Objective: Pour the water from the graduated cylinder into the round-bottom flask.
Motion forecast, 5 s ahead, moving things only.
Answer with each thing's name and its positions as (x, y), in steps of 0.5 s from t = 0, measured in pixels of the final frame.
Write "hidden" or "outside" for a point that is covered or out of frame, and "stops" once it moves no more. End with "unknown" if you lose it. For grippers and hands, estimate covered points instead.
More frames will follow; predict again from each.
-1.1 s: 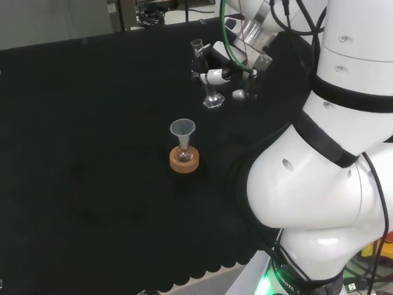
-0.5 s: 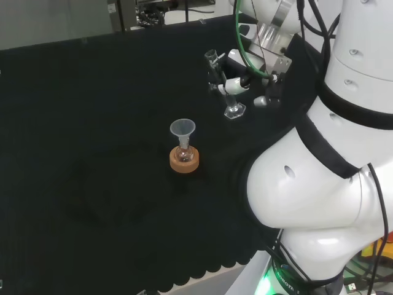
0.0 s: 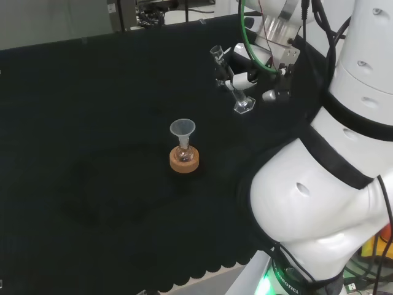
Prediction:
clear glass graduated cylinder: (230, 79) (231, 89) (230, 102) (234, 115) (244, 132) (240, 129) (239, 121) (239, 121) (231, 124) (227, 125) (226, 122)
robot's hand: (219, 84) (219, 93) (218, 109) (223, 122) (234, 140) (230, 141) (230, 131) (237, 128) (224, 132) (221, 137) (219, 131)

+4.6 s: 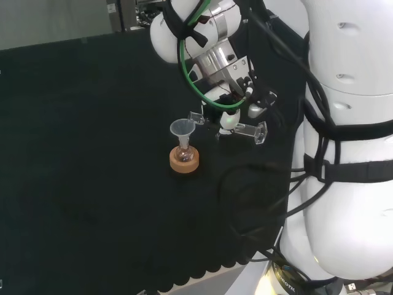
clear glass graduated cylinder: (226, 125) (226, 121) (226, 117) (226, 116) (227, 116) (228, 116) (229, 114) (230, 113) (230, 113) (228, 112) (226, 112)
robot's hand: (220, 136) (219, 130) (220, 127) (223, 127) (224, 128) (225, 127) (227, 126) (228, 125) (229, 124) (229, 123) (224, 122)

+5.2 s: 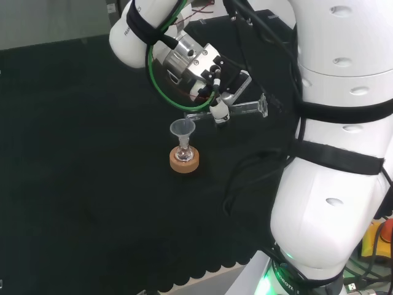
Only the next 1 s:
clear glass graduated cylinder: (225, 111) (227, 106) (229, 101)
robot's hand: (224, 123) (224, 121) (222, 115)

